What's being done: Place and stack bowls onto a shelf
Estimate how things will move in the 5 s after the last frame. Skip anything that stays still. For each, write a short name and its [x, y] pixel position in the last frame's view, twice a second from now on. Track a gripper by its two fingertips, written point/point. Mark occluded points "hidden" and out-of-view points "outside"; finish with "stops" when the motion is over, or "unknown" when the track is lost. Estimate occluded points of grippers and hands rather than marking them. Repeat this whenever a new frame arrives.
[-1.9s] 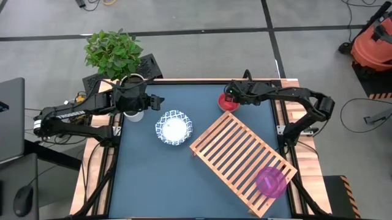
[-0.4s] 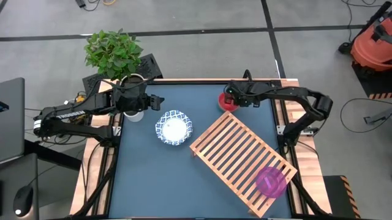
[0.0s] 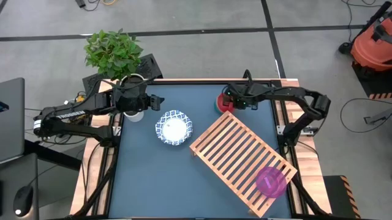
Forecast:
red bowl: [227, 103] [226, 103] [243, 105] stops
translucent yellow bowl: [225, 104] [225, 105] [243, 106] stops
translucent teal bowl: [224, 105] [225, 106] [242, 108] stops
robot's right gripper: [236, 106]/[236, 106] [236, 100]/[236, 100] [245, 99]/[245, 99] [245, 110]/[252, 110] [246, 107]/[251, 105] [247, 111]/[249, 107] [252, 111]/[253, 107] [252, 113]/[251, 109] [252, 113]/[251, 108] [250, 113]/[249, 107] [253, 115]/[251, 109]

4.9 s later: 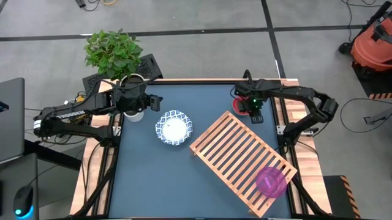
robot's right gripper: [253, 116]/[251, 110] [249, 114]/[247, 109] [248, 113]/[247, 110] [248, 112]/[248, 112] [247, 103]/[247, 103] [244, 113]/[244, 106] [245, 113]/[245, 108] [245, 111]/[245, 111] [245, 108]/[245, 108] [247, 115]/[248, 110] [247, 112]/[247, 111]

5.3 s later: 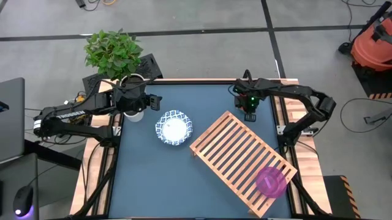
red bowl: [243, 101] [244, 101] [241, 102] [243, 100] [246, 97] [252, 105] [262, 120] [270, 152] [275, 175] [272, 182] [268, 181]
translucent yellow bowl: [243, 104] [243, 103] [240, 106] [242, 104] [242, 108] [241, 112] stops
translucent teal bowl: [242, 105] [242, 105] [239, 108] [241, 106] [241, 110] [241, 113] stops
robot's right gripper: [247, 112]/[247, 112] [243, 109]/[243, 109] [242, 110]/[242, 109] [243, 106]/[243, 106] [242, 102]/[242, 101] [250, 107]/[250, 107] [266, 126]/[266, 126] [277, 162]/[277, 162] [276, 185]/[276, 185] [274, 191]/[274, 191] [266, 194]/[266, 193]

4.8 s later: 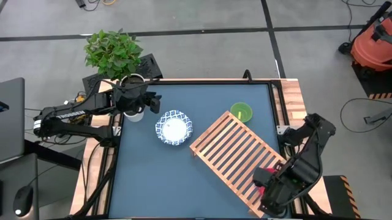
robot's right gripper: [270, 195]/[270, 194] [263, 194]/[264, 192] [262, 194]/[263, 189] [255, 151]/[257, 146] [250, 94]/[254, 91] [254, 105]/[258, 103] [251, 108]/[254, 106] [248, 111]/[251, 109] [250, 109]/[250, 109] [251, 105]/[251, 105] [255, 106]/[255, 106]

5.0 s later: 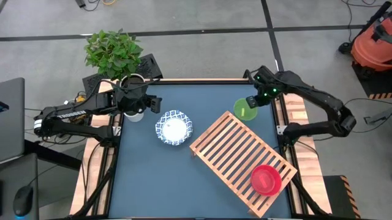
translucent yellow bowl: [246, 109] [247, 110] [251, 104] [257, 134] [262, 163] [270, 180] stops
translucent teal bowl: [245, 110] [242, 117] [239, 120] stops
robot's right gripper: [255, 106]/[255, 106] [256, 107]/[256, 107] [261, 102]/[261, 102] [275, 123]/[275, 123] [271, 154]/[271, 154] [280, 169]/[280, 169] [281, 170]/[281, 170] [280, 170]/[281, 169] [280, 170]/[281, 168] [278, 162]/[279, 161] [280, 171]/[280, 170]

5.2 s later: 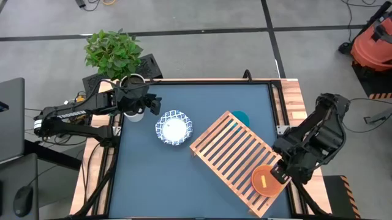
translucent teal bowl: [239, 120] [239, 120] [239, 120] [239, 120] [239, 120] [239, 120] [239, 111] [246, 108] [258, 121] [269, 161] [269, 176]
robot's right gripper: [279, 170]/[280, 170] [258, 116]/[259, 115] [252, 103]/[259, 100] [249, 112]/[255, 110] [245, 114]/[251, 114] [245, 119]/[249, 118] [247, 115]/[247, 115] [251, 92]/[251, 92] [263, 121]/[263, 121] [276, 156]/[277, 156] [277, 169]/[277, 169]

